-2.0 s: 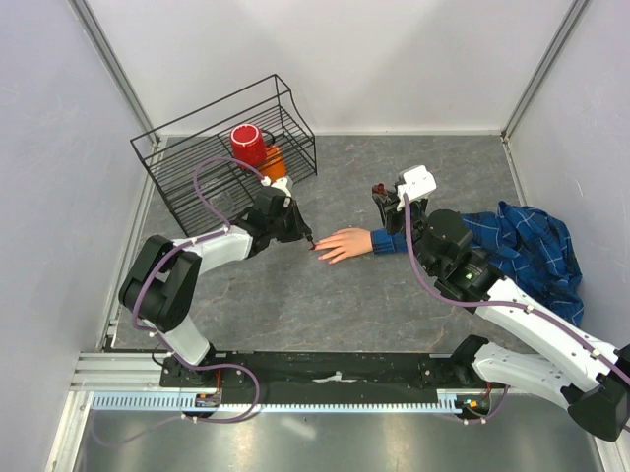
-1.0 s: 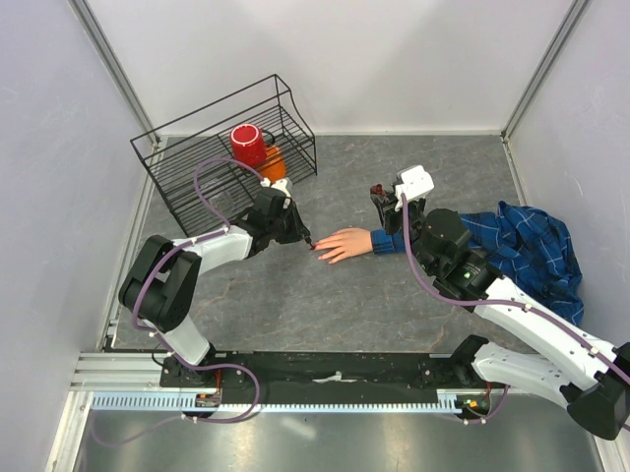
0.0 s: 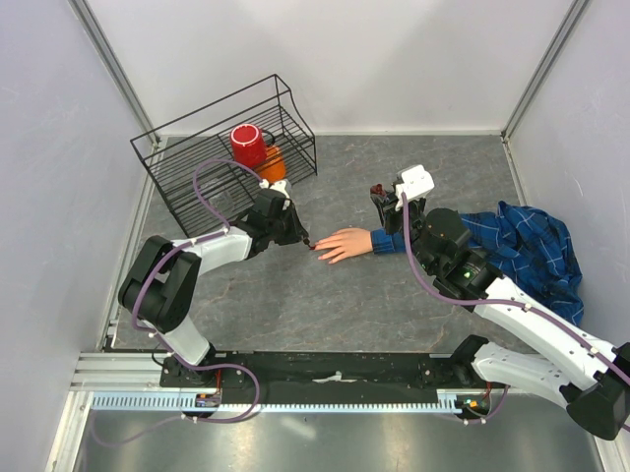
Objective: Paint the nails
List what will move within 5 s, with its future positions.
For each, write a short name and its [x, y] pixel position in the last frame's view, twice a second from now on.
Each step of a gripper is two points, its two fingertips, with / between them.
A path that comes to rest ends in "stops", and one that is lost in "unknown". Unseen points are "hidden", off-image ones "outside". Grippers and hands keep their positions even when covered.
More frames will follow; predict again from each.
red nail polish bottle: [377, 191] [377, 191] [377, 191] [376, 191] [376, 191] [376, 191] [375, 191] [372, 195] [355, 226] [351, 256] [342, 247]
black nail polish brush cap: [305, 240] [305, 241] [305, 241] [305, 240] [305, 240] [305, 235] [306, 228] [309, 227] [311, 200] [320, 198] [322, 207]
robot's left gripper: [304, 235]/[305, 234] [304, 236]/[305, 235] [304, 236]/[305, 236] [304, 235]/[305, 234] [303, 235]/[305, 234] [303, 235]/[304, 234] [302, 226]/[304, 226] [308, 222]/[310, 222] [309, 191]/[310, 191] [318, 189]/[319, 189] [321, 197]/[321, 198]
robot's right gripper: [376, 193]/[382, 191] [376, 193]/[382, 191] [375, 194]/[381, 191] [375, 194]/[380, 191] [374, 194]/[380, 191] [375, 194]/[380, 191] [374, 195]/[380, 192] [371, 198]/[377, 195] [355, 234]/[358, 229] [352, 260]/[354, 254] [343, 252]/[345, 246]

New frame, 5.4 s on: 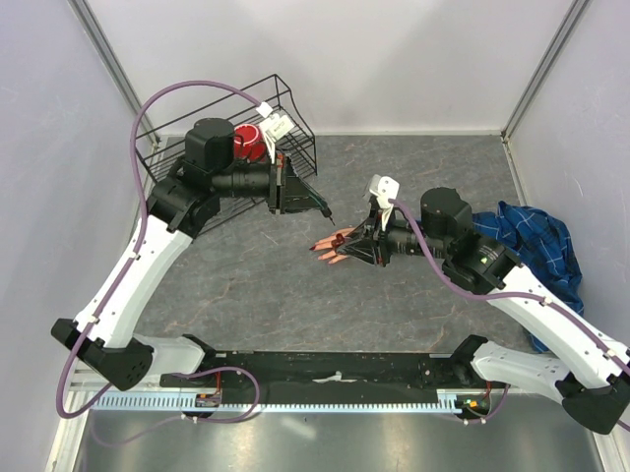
red nail polish bottle: [338, 242] [338, 239] [338, 238] [338, 237] [338, 238] [338, 251] [336, 270] [337, 250] [341, 231] [346, 213] [347, 212]
black nail polish brush cap: [326, 212] [331, 218] [331, 218] [333, 221] [336, 225] [337, 238] [336, 257] [338, 237] [340, 216] [346, 200] [349, 198]
robot's left gripper: [325, 203]/[326, 203] [331, 210]/[331, 210] [331, 209]/[331, 210] [333, 212]/[333, 212] [336, 217]/[337, 217] [341, 224]/[341, 225] [335, 256]/[335, 257] [338, 229]/[339, 236] [318, 205]/[329, 224] [309, 183]/[330, 192] [337, 180]/[354, 187]
robot's right gripper: [340, 247]/[342, 241] [339, 244]/[341, 238] [339, 243]/[342, 238] [339, 242]/[341, 236] [339, 240]/[341, 235] [339, 243]/[341, 237] [337, 274]/[337, 268] [337, 252]/[338, 246] [338, 233]/[341, 228] [344, 217]/[348, 211] [346, 212]/[350, 207]

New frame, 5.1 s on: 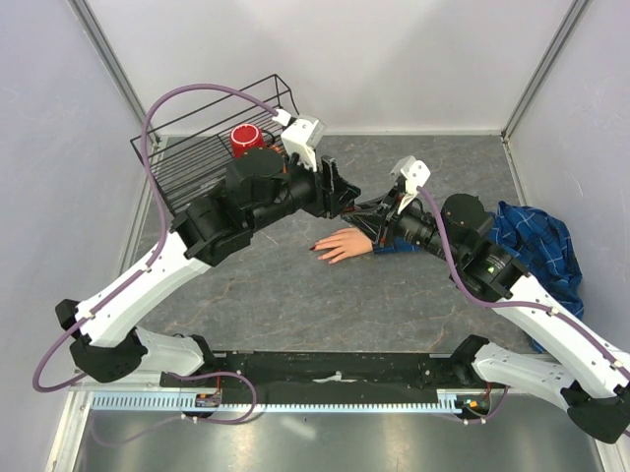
red nail polish bottle: [348, 211] [349, 228] [345, 258] [342, 230] [347, 212] [347, 226] [343, 253] [346, 241] [348, 210] [350, 209] [347, 238]
black nail polish brush cap: [349, 198] [351, 213] [348, 240] [342, 214] [347, 198] [349, 211] [347, 237] [346, 226] [349, 195] [351, 193] [350, 222]
robot's left gripper: [344, 183]/[359, 189] [364, 200]/[364, 200] [354, 259]/[354, 259] [331, 199]/[333, 220] [335, 181]/[347, 192] [353, 181]/[361, 187] [363, 232]/[363, 232] [350, 208]/[346, 235] [324, 178]/[338, 195] [348, 187]/[357, 195] [359, 236]/[359, 236]
robot's right gripper: [347, 212]/[350, 207] [350, 219]/[353, 214] [343, 274]/[341, 267] [339, 234]/[340, 227] [347, 210]/[351, 205] [350, 208]/[354, 203] [346, 249]/[347, 243] [341, 243]/[342, 236] [346, 212]/[350, 207] [349, 209]/[353, 204] [347, 252]/[348, 245]

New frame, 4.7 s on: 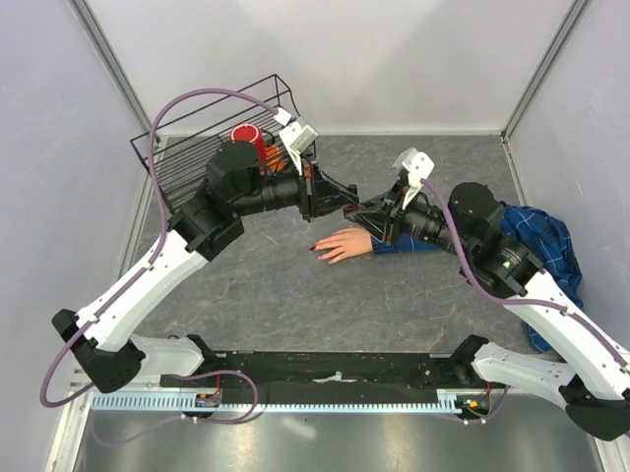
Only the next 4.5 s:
red nail polish bottle: [351, 209] [344, 260] [342, 221] [343, 214] [345, 213] [343, 233] [328, 260] [334, 229] [345, 203] [346, 201]
black nail polish brush cap: [353, 195] [348, 243] [344, 205] [346, 199] [348, 198] [348, 216] [336, 244] [332, 213] [344, 188] [346, 187]
robot's left gripper: [359, 198]/[359, 198] [357, 235]/[352, 246] [334, 185]/[346, 206] [343, 181]/[356, 195] [354, 190]/[356, 193] [359, 216]/[359, 219] [344, 239]/[340, 247] [320, 185]/[322, 210] [332, 168]/[345, 176] [341, 178]/[349, 182]
robot's right gripper: [349, 213]/[353, 208] [342, 263]/[341, 256] [339, 221]/[342, 216] [343, 214]/[346, 208] [343, 215]/[346, 209] [338, 237]/[339, 231] [327, 262]/[325, 255] [333, 228]/[335, 222] [344, 205]/[348, 200] [345, 203]/[349, 198]

